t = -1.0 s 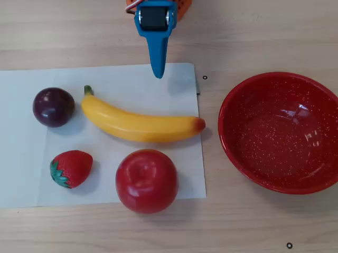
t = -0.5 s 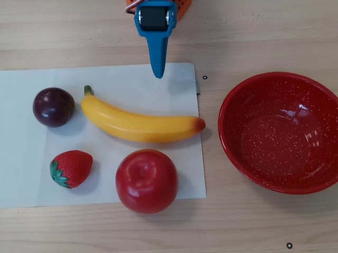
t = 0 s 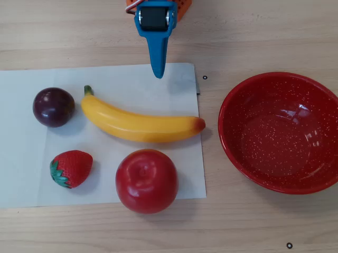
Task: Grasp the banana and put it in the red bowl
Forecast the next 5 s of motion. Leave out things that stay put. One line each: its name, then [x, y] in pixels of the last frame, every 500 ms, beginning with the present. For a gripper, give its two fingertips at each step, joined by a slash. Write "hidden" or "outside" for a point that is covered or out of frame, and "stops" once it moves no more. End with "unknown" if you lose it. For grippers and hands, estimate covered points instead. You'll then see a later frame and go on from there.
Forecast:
yellow banana: [139, 124] [139, 124] [139, 124] [139, 124] [139, 124] [139, 124] [139, 124] [141, 118] [138, 100] [131, 82] [164, 77]
blue robot gripper: [159, 77]/[160, 74] [151, 63]/[152, 60] [143, 60]/[144, 56] [128, 88]/[133, 71] [114, 128]/[126, 88] [114, 146]/[128, 101] [114, 160]/[130, 108] [124, 144]/[131, 108] [124, 121]/[129, 91] [113, 106]/[120, 72] [147, 108]/[151, 63]

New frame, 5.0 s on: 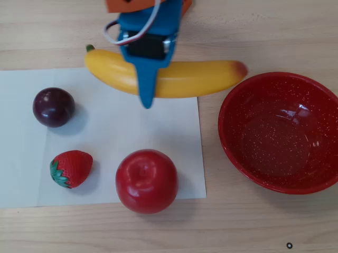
yellow banana: [164, 77] [217, 85] [269, 92] [289, 109] [298, 124] [295, 125] [292, 125] stops
blue robot gripper: [147, 108]/[151, 63] [214, 113]/[207, 73] [280, 118]/[263, 82] [293, 119]/[273, 90] [283, 113]/[264, 90] [234, 83]/[222, 60] [184, 54]/[181, 30] [155, 61]/[156, 34] [156, 82]/[157, 61] [157, 83]/[157, 66] [158, 80]/[159, 73]

